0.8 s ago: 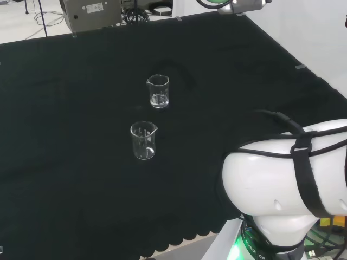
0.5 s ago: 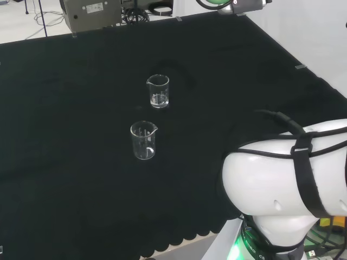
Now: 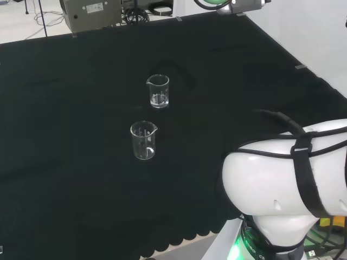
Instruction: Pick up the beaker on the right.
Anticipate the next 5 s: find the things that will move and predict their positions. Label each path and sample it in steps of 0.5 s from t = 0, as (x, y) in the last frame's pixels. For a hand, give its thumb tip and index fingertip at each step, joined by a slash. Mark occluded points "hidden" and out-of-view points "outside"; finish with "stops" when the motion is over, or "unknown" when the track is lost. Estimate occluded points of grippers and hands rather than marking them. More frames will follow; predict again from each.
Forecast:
white and black robot hand: outside outside outside (178, 10)/(188, 0) (177, 35)/(185, 16) (173, 38)/(182, 14) (165, 57)/(169, 33) (159, 73)/(158, 50) (161, 80)/(158, 56) (161, 86)/(158, 60) (161, 91)/(157, 64)

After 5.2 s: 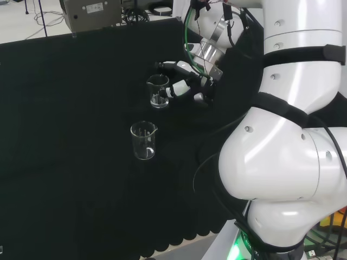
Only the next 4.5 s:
glass beaker with clear liquid: (159, 92) (159, 92) (159, 92) (159, 92) (159, 92) (160, 92) (164, 92) (170, 78) (176, 72) (181, 71)
white and black robot hand: (160, 93)/(156, 65) (158, 94)/(154, 68) (156, 95)/(153, 70) (155, 96)/(152, 73) (154, 97)/(151, 77) (153, 97)/(150, 81) (155, 98)/(156, 79) (160, 85)/(160, 66) (169, 80)/(166, 58) (174, 79)/(169, 56)

